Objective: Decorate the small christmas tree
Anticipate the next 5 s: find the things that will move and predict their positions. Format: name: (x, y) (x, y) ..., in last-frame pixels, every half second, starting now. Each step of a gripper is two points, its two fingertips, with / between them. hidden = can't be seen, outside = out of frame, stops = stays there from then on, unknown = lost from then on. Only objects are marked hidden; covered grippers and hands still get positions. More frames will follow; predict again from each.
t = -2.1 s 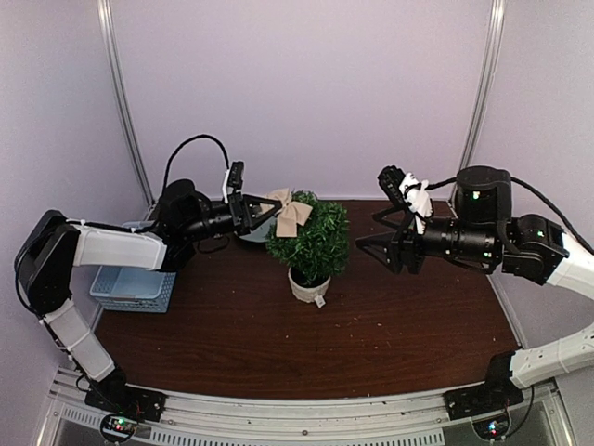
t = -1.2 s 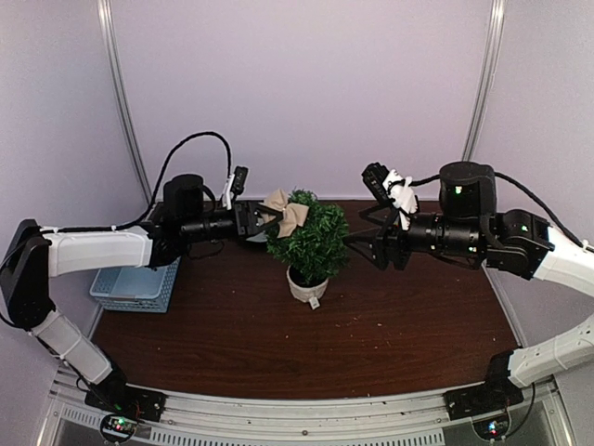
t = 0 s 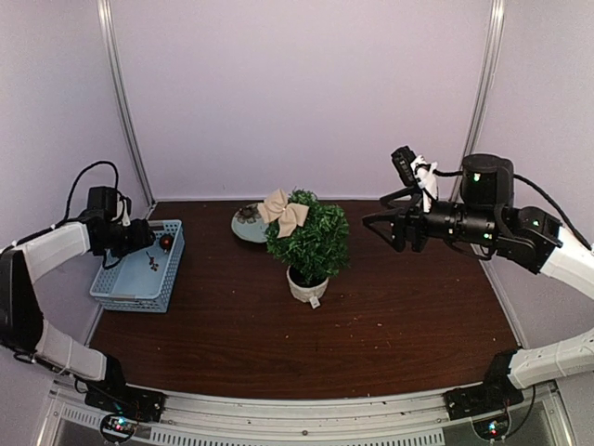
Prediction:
dark red ball ornament: (166, 242) (166, 242) (166, 242) (167, 241) (167, 241) (166, 238) (171, 217) (208, 213) (256, 242) (287, 254) (290, 250)
robot's left gripper: (137, 245)/(155, 237) (149, 245)/(166, 241) (157, 237)/(173, 234) (159, 239)/(175, 238) (159, 241)/(176, 241) (161, 242)/(174, 242) (164, 207)/(178, 206) (205, 199)/(218, 201) (263, 239)/(278, 246) (280, 244)/(297, 248) (285, 236)/(302, 238)
robot's right gripper: (364, 221)/(380, 202) (357, 225)/(373, 208) (353, 226)/(369, 210) (351, 227)/(367, 211) (351, 224)/(368, 207) (351, 224)/(368, 207) (351, 225)/(366, 208) (349, 229)/(359, 218) (341, 249)/(348, 240) (333, 266)/(341, 256) (312, 281)/(322, 268)

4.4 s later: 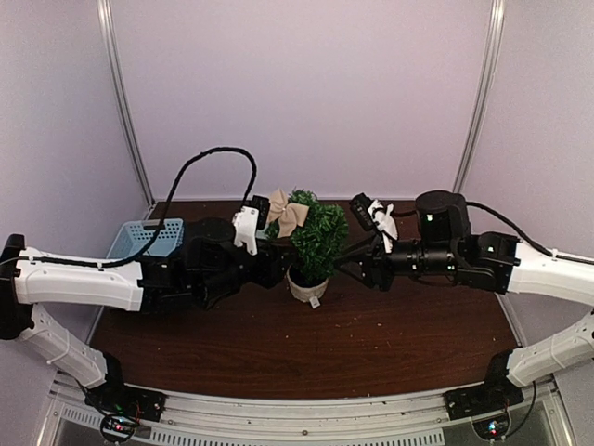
robot's left gripper: (279, 245)/(296, 250) (284, 236)/(302, 239) (286, 235)/(304, 237) (285, 234)/(303, 236) (283, 234)/(301, 236) (284, 238)/(302, 239) (282, 235)/(301, 236) stops
robot's right gripper: (334, 264)/(341, 255) (315, 279)/(324, 267) (298, 271)/(309, 259) (297, 264)/(299, 263) (304, 255)/(304, 255) (310, 257)/(310, 257) stops

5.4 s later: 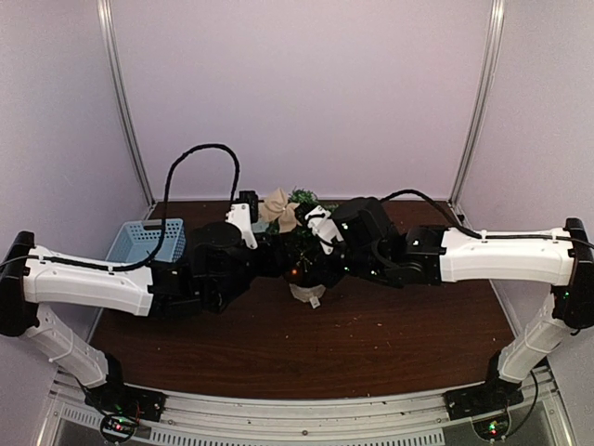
robot's left gripper: (271, 235)/(295, 235) (272, 254)/(285, 263) (289, 266)/(297, 274) (301, 257)/(309, 266) (299, 259)/(303, 263) (302, 263)/(302, 263) (301, 260)/(302, 261) (300, 256)/(304, 259) (301, 262)/(305, 265) (302, 260)/(304, 262) (303, 260)/(303, 260)

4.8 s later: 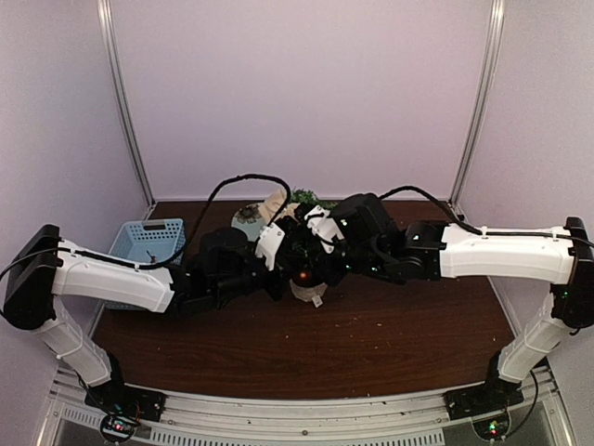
red berry sprig: (153, 260) (153, 260) (153, 260) (153, 260) (153, 260) (153, 260) (153, 260) (154, 258) (159, 238) (192, 220) (255, 205)
robot's left gripper: (304, 260)/(304, 260) (303, 262)/(303, 262) (300, 259)/(305, 263) (291, 263)/(301, 270) (243, 246)/(260, 253) (131, 242)/(151, 234) (134, 253)/(151, 246) (146, 265)/(158, 260) (155, 255)/(155, 255) (191, 198)/(191, 197) (266, 186)/(266, 185)
robot's right gripper: (312, 254)/(312, 254) (312, 253)/(312, 253) (312, 251)/(315, 248) (315, 252)/(319, 249) (327, 242)/(335, 234) (347, 223)/(359, 215) (347, 228)/(358, 220) (347, 229)/(359, 221) (348, 228)/(359, 220) (335, 219)/(345, 210) (296, 226)/(309, 210)

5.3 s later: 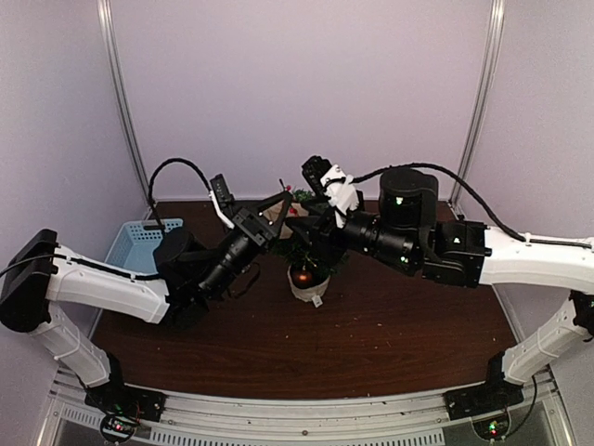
red berry sprig: (290, 197) (288, 194) (287, 190) (287, 189) (288, 191) (301, 193) (332, 194) (350, 218) (343, 274) (342, 283) (342, 277)
robot's left gripper: (289, 194)/(289, 194) (287, 185)/(287, 184) (287, 183)/(287, 183) (288, 185)/(288, 185) (287, 186)/(287, 185) (293, 191)/(293, 190) (276, 222)/(284, 216) (261, 210)/(282, 231) (301, 278)/(303, 300) (321, 281)/(321, 294) (320, 281)/(320, 282)
robot's right gripper: (287, 220)/(302, 204) (294, 211)/(306, 199) (290, 211)/(301, 201) (286, 215)/(300, 200) (284, 220)/(298, 204) (292, 209)/(297, 203) (313, 202)/(313, 202) (360, 234)/(360, 234) (350, 293)/(350, 293) (345, 301)/(345, 301) (348, 296)/(354, 278)

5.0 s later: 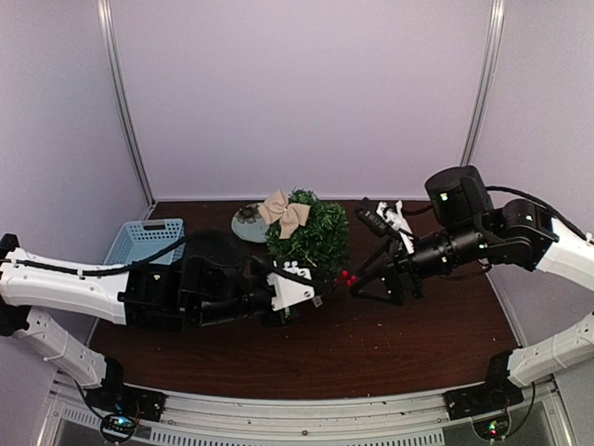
red berry sprig: (342, 277) (339, 252) (337, 243) (339, 234) (342, 201) (338, 188) (329, 201) (330, 203) stops
robot's left gripper: (319, 281)/(319, 281) (327, 262)/(327, 262) (330, 258)/(330, 259) (323, 250)/(325, 253) (274, 221)/(303, 249) (247, 217)/(283, 243) (246, 218)/(282, 245) (235, 222)/(272, 241) (223, 255)/(243, 258) (245, 278)/(257, 278) (261, 280)/(272, 280)
robot's right gripper: (351, 292)/(358, 273) (350, 245)/(356, 230) (347, 228)/(347, 228) (348, 223)/(348, 223) (354, 183)/(354, 183) (339, 174)/(339, 174) (325, 197)/(325, 197) (322, 194)/(338, 184) (369, 186)/(388, 181) (378, 240)/(389, 241) (363, 251)/(370, 254)

